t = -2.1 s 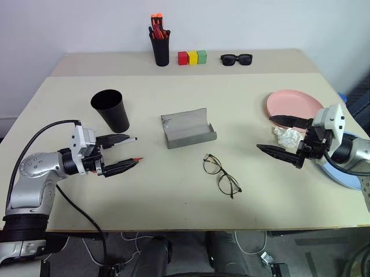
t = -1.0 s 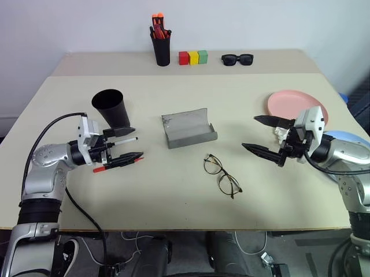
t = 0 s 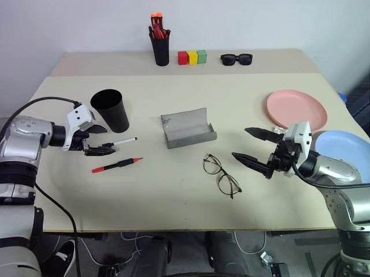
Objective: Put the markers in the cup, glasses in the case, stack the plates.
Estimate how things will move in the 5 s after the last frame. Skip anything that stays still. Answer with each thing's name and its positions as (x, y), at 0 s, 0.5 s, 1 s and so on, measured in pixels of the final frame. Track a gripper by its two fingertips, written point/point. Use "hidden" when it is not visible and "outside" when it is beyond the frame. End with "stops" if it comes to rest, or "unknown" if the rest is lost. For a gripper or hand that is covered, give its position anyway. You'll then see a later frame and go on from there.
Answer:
white marker with black cap: (119, 143) (119, 143) (119, 142) (121, 142) (126, 141) (134, 133) (143, 88) (105, 21) (91, 39) (97, 58) (99, 66)
left gripper: (108, 130)/(116, 151) (100, 134)/(108, 154) (106, 138)/(112, 153) (109, 145)/(111, 148) (113, 144)/(116, 148) (122, 138)/(124, 141) (134, 99)/(137, 103) (104, 46)/(109, 50) (92, 60)/(98, 63) (97, 78)/(103, 81) (104, 87)/(110, 94)
right gripper: (245, 129)/(231, 153) (244, 130)/(231, 153) (244, 128)/(231, 152) (248, 126)/(235, 150) (248, 125)/(234, 150) (247, 125)/(234, 150) (248, 121)/(235, 146) (251, 107)/(239, 132) stops

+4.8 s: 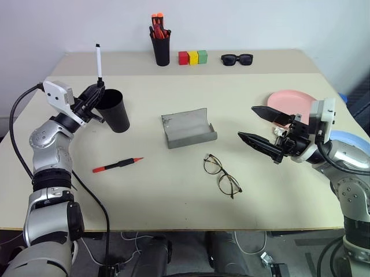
red and black marker: (117, 165) (117, 165) (117, 165) (117, 165) (117, 165) (117, 165) (117, 165) (117, 165) (119, 165) (121, 164) (158, 102)
left gripper: (99, 84)/(105, 87) (110, 92)/(118, 103) (120, 99)/(130, 119) (121, 136)/(126, 160) (124, 152)/(127, 176) (129, 143)/(131, 164) (123, 148)/(124, 170) (128, 150)/(129, 172) (129, 155)/(130, 168) (131, 159)/(131, 163) (163, 96)/(164, 100)
right gripper: (251, 107)/(238, 133) (250, 110)/(238, 136) (249, 113)/(238, 139) (239, 128)/(233, 160) (234, 129)/(227, 161) (234, 129)/(227, 159) (235, 128)/(227, 159) (236, 128)/(228, 159) (236, 127)/(228, 158) (236, 126)/(228, 156) (239, 122)/(230, 152)

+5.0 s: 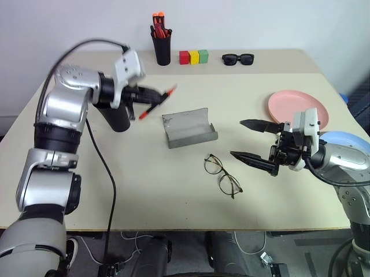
red and black marker: (158, 102) (133, 48) (93, 69) (87, 72) (97, 80) (111, 99) (118, 111) stops
left gripper: (163, 96)/(164, 100) (134, 39)/(136, 45) (92, 61)/(96, 66) (85, 65)/(88, 70) (95, 75)/(99, 78) (97, 78)/(108, 83) (104, 75)/(120, 81) (135, 88)/(148, 98) (176, 117)/(186, 135) (185, 130)/(191, 144) (185, 140)/(189, 146)
right gripper: (239, 122)/(230, 152) (242, 117)/(230, 145) (243, 113)/(231, 140) (243, 110)/(231, 138) (242, 111)/(230, 140) (241, 109)/(231, 139) (242, 108)/(231, 138) (244, 110)/(232, 140) (246, 114)/(233, 143) stops

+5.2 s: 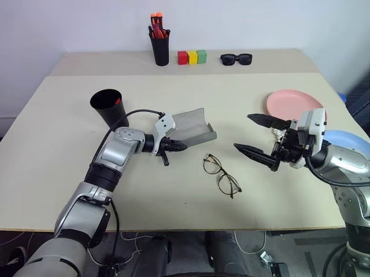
gray glasses case: (188, 130) (185, 135) (170, 157) stops
round tortoiseshell eyeglasses: (222, 175) (222, 175) (222, 175) (222, 175) (222, 175) (222, 175) (222, 175) (222, 175) (223, 174) (224, 172) (208, 151)
left gripper: (185, 144)/(188, 147) (177, 144)/(180, 148) (156, 168)/(159, 173) (160, 173)/(162, 177) (167, 156)/(168, 178) (149, 126)/(149, 151) (151, 131)/(152, 158) (149, 134)/(150, 162) (149, 134)/(150, 162) (148, 133)/(149, 162) (136, 130)/(138, 157)
right gripper: (247, 116)/(234, 144) (246, 115)/(233, 144) (246, 115)/(232, 144) (246, 116)/(232, 144) (246, 122)/(232, 147) (236, 137)/(220, 158) (228, 153)/(212, 172) (227, 167)/(212, 177) (220, 170)/(217, 174) (221, 168)/(219, 172) (206, 149)/(204, 152)

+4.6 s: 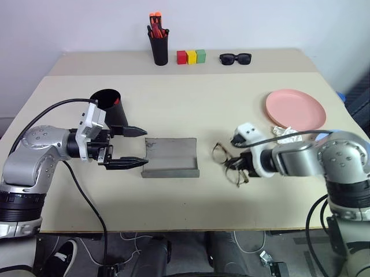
red and black marker: (117, 113) (114, 113) (110, 114) stops
gray glasses case: (171, 158) (169, 158) (166, 159) (166, 159) (166, 161) (167, 163) (168, 165) stops
round tortoiseshell eyeglasses: (230, 164) (203, 148) (177, 132) (170, 152) (169, 160) (168, 165) (168, 170) (168, 175) stops
left gripper: (148, 133)/(149, 162) (134, 130)/(135, 156) (119, 126)/(122, 151) (117, 131)/(120, 157) (116, 132)/(119, 158) (115, 132)/(119, 158) (116, 131)/(120, 158) (117, 131)/(121, 158) (129, 118)/(135, 136) (142, 109)/(147, 119) (145, 114)/(146, 117)
right gripper: (227, 161)/(224, 164) (201, 146)/(199, 149) (175, 131)/(173, 134) (169, 150)/(167, 154) (169, 160)/(167, 163) (170, 157)/(167, 164) (169, 142)/(166, 157) (168, 126)/(165, 149) (195, 119)/(191, 131) (219, 118)/(216, 124) (222, 110)/(211, 129)

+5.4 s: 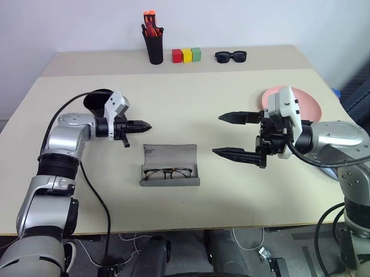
gray glasses case: (169, 166) (171, 171) (171, 171) (173, 172) (174, 175) (175, 180) stops
round tortoiseshell eyeglasses: (168, 175) (169, 181) (170, 180) (171, 180) (172, 182) (172, 182) hidden hidden hidden hidden hidden
blue plate: (345, 155) (345, 155) (347, 157) (349, 158) (349, 158) (349, 158) (349, 158) (349, 158) (355, 154) (361, 150) (360, 98)
left gripper: (150, 125)/(152, 128) (155, 147)/(157, 150) (155, 145)/(157, 147) (156, 144)/(157, 147) (156, 155)/(158, 158) (161, 170)/(163, 173) (167, 158)/(169, 165) (182, 111)/(184, 132) (183, 115)/(185, 137) (185, 118)/(187, 143) (184, 116)/(187, 141)
right gripper: (218, 118)/(212, 150) (220, 118)/(214, 151) (220, 117)/(213, 149) (220, 116)/(213, 147) (221, 115)/(213, 146) (222, 113)/(214, 145) (235, 112)/(224, 140) (293, 119)/(272, 137) (311, 131)/(298, 143) (329, 143)/(324, 149) (327, 106)/(323, 110)

